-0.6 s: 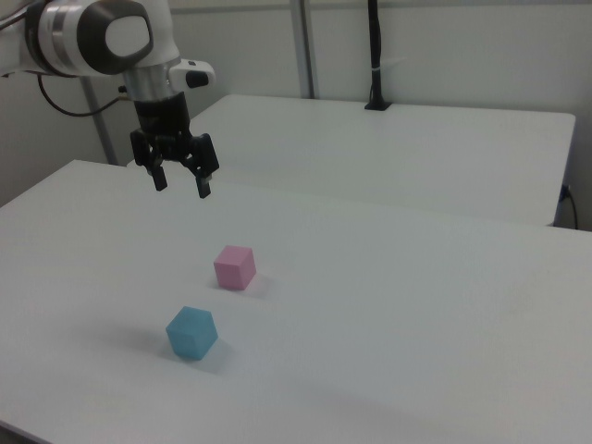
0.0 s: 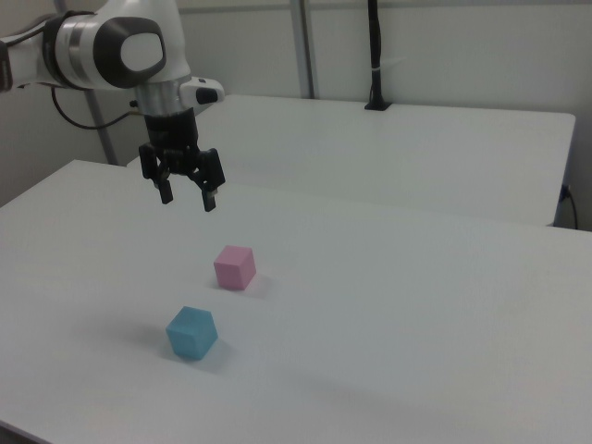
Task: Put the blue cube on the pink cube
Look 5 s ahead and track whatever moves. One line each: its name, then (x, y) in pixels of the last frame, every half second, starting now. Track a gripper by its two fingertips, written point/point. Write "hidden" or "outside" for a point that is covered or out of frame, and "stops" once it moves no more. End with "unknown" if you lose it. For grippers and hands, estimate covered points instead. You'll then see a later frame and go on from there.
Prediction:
blue cube: (191, 333) (191, 333) (191, 333) (191, 333) (194, 329) (197, 322) (201, 315) (213, 288) (225, 261) (231, 245) (229, 244)
gripper: (210, 209)/(171, 203) (216, 201)/(177, 195) (209, 208)/(170, 201) (214, 240)/(174, 235) (217, 301)/(176, 299) (213, 329)/(178, 328) (215, 313)/(191, 313) (232, 238)/(209, 235) (245, 249)/(223, 247) (243, 243)/(221, 240) (241, 241)/(219, 238)

